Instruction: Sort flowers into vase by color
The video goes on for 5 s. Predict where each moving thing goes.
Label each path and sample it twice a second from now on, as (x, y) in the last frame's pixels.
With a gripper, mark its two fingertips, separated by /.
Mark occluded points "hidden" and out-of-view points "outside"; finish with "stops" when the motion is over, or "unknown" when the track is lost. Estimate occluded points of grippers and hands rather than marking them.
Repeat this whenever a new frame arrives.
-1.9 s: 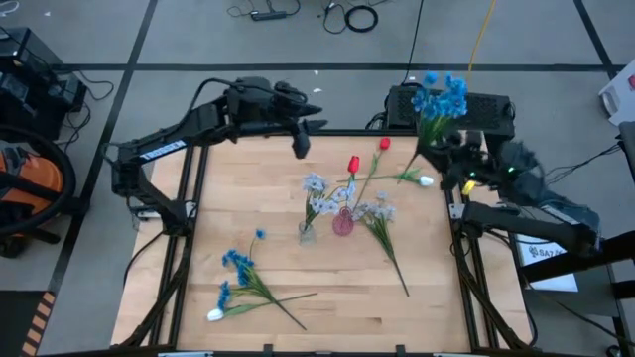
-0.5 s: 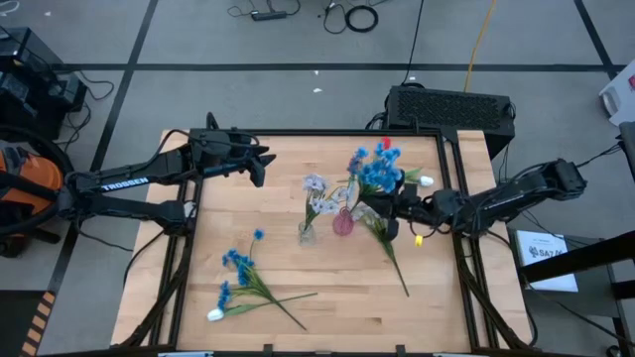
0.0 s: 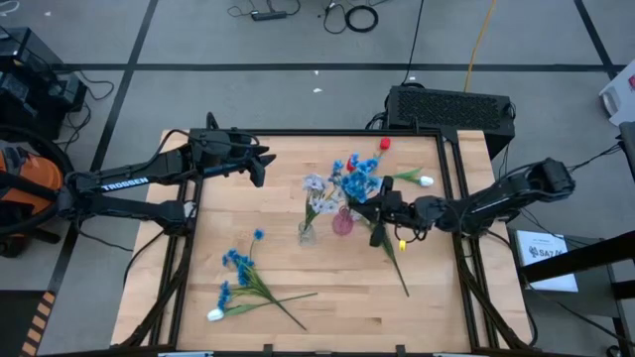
blue flower bunch: (357, 186) (349, 189) (366, 183) (357, 186) (345, 191) (351, 192) (360, 194) (364, 197) (362, 203) (361, 203) (357, 204)
robot's left gripper: (269, 148)/(276, 155) (269, 148)/(276, 155) (269, 148)/(276, 155) (269, 148)/(276, 155) (270, 148)/(276, 155) (270, 150)/(276, 157) (271, 152)/(277, 160) (265, 151)/(271, 159) (264, 160)/(268, 168) (277, 196)/(280, 199) (293, 231)/(294, 231)
robot's right gripper: (349, 203)/(349, 203) (345, 203)/(345, 203) (357, 190)/(357, 190) (347, 200)/(347, 200) (344, 206)/(345, 203) (345, 207)/(348, 199) (362, 199)/(366, 187) (379, 193)/(382, 184) (407, 183)/(407, 182) (414, 186)/(414, 186) (421, 193)/(421, 193)

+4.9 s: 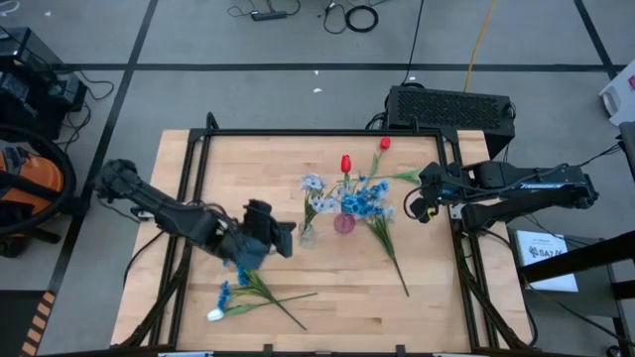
white tulip: (252, 306) (252, 306) (252, 306) (252, 306) (250, 308) (234, 308) (211, 295) (242, 276) (260, 262) (278, 247) (289, 239)
blue flower bunch: (252, 281) (252, 281) (252, 281) (252, 281) (252, 281) (253, 278) (255, 267) stops
robot's left gripper: (296, 224)/(296, 224) (268, 262)/(268, 262) (267, 272)/(268, 272) (253, 293)/(263, 299) (240, 309)/(247, 317) (226, 312)/(226, 312) (194, 299)/(194, 299) (236, 268)/(236, 268) (266, 225)/(266, 225) (273, 215)/(271, 221) (260, 218)/(265, 225)
robot's right gripper: (421, 193)/(421, 193) (421, 193)/(421, 193) (420, 193)/(420, 193) (416, 192)/(416, 192) (416, 192)/(416, 192) (414, 192)/(414, 192) (412, 192)/(412, 192) stops

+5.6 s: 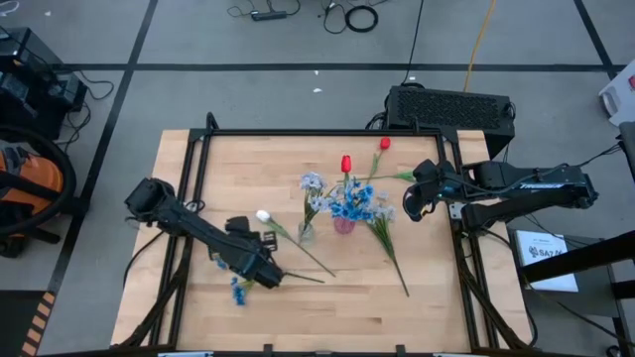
white tulip: (289, 239) (289, 239) (289, 239) (288, 239) (288, 239) (282, 235) (270, 218) (262, 186) (267, 136) (272, 165) (271, 173)
blue flower bunch: (255, 269) (255, 269) (255, 269) (255, 269) (255, 269) (254, 269) (251, 272) (247, 279) stops
robot's left gripper: (240, 236)/(249, 235) (264, 226)/(271, 222) (280, 222)/(286, 217) (277, 226)/(283, 221) (275, 231)/(281, 226) (270, 230)/(277, 226) (268, 224)/(269, 224) (260, 175)/(260, 175) (268, 128)/(269, 129) (276, 159)/(276, 160) (275, 173)/(275, 174)
robot's right gripper: (409, 190)/(409, 190) (409, 192)/(409, 192) (409, 192)/(409, 192) (409, 192)/(409, 192) (409, 192)/(409, 192) (409, 192)/(409, 192) (409, 191)/(409, 191) (408, 189)/(408, 189) (403, 186)/(403, 186) (399, 194)/(399, 194) (408, 205)/(408, 205)

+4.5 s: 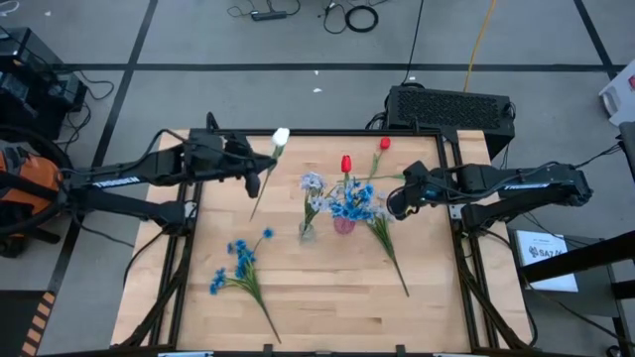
white tulip: (272, 165) (271, 173) (258, 175) (281, 186) (290, 198) (292, 201) (288, 204) (287, 206) (285, 209) stops
robot's left gripper: (276, 159)/(276, 160) (275, 173)/(275, 174) (256, 168)/(256, 169) (280, 177)/(280, 177) (290, 193)/(290, 194) (292, 192)/(292, 200) (284, 184)/(286, 193) (282, 186)/(283, 194) (298, 204)/(298, 213) (296, 207)/(296, 216) (286, 209)/(286, 218)
robot's right gripper: (399, 194)/(399, 194) (408, 205)/(408, 205) (407, 202)/(407, 202) (404, 200)/(404, 200) (404, 200)/(404, 200) (405, 199)/(405, 199) (405, 194)/(405, 194) (404, 189)/(404, 189) stops

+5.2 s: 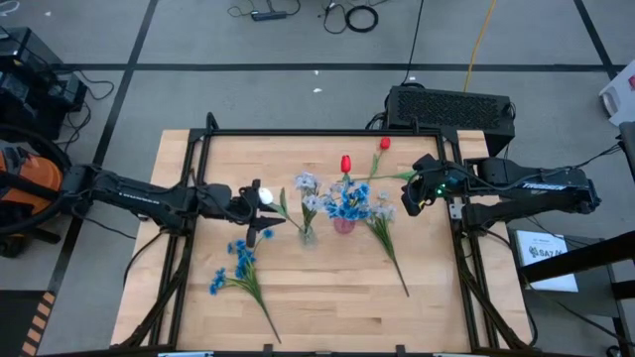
red tulip: (373, 169) (373, 169) (373, 169) (373, 169) (373, 169) (373, 169) (373, 169) (375, 165) (387, 157) (392, 150) (380, 149)
robot's left gripper: (286, 211)/(285, 221) (278, 212)/(277, 221) (263, 204)/(264, 212) (252, 199)/(256, 205) (250, 188)/(255, 194) (240, 177)/(246, 182) stops
robot's right gripper: (403, 189)/(403, 189) (403, 189)/(403, 189) (408, 183)/(408, 183) (408, 177)/(408, 177) (410, 163)/(410, 163) (387, 154)/(388, 155) (378, 149)/(385, 151) (379, 158)/(381, 159) (380, 128)/(380, 128) (386, 130)/(386, 130) (386, 129)/(386, 129)

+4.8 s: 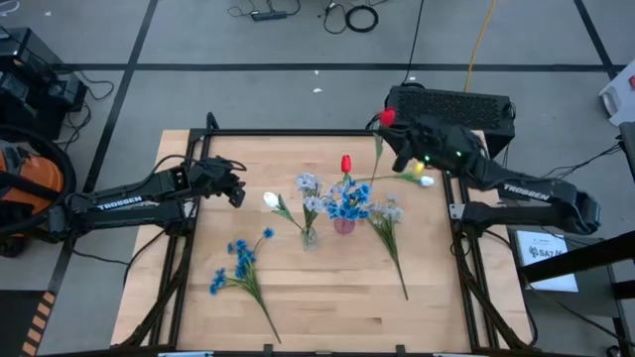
blue flower bunch: (347, 204) (347, 204) (347, 204) (345, 205) (340, 208) (335, 211) (331, 212) (332, 213) (341, 217) (352, 219) (354, 215)
red tulip: (379, 148) (382, 152) (384, 157) (382, 163) (375, 174) (368, 185) (356, 197) (345, 205) (345, 208) (348, 209) (357, 203)
red tulip: (345, 182) (345, 182) (345, 182) (344, 184) (342, 189) (341, 194) (339, 197) (339, 197) (343, 197) stops
pink glass vase: (344, 221) (344, 221) (344, 221) (343, 223) (339, 228) (336, 232) (333, 235) (334, 236) (341, 237) (349, 234) (349, 234)
robot's right gripper: (379, 129)/(379, 129) (386, 135)/(386, 135) (387, 140)/(387, 140) (382, 147)/(382, 147) (366, 157)/(366, 157) (369, 167)/(369, 167) (354, 185)/(354, 185) (344, 197)/(344, 197) (342, 199)/(342, 199) (343, 203)/(343, 200) (360, 192)/(359, 186)

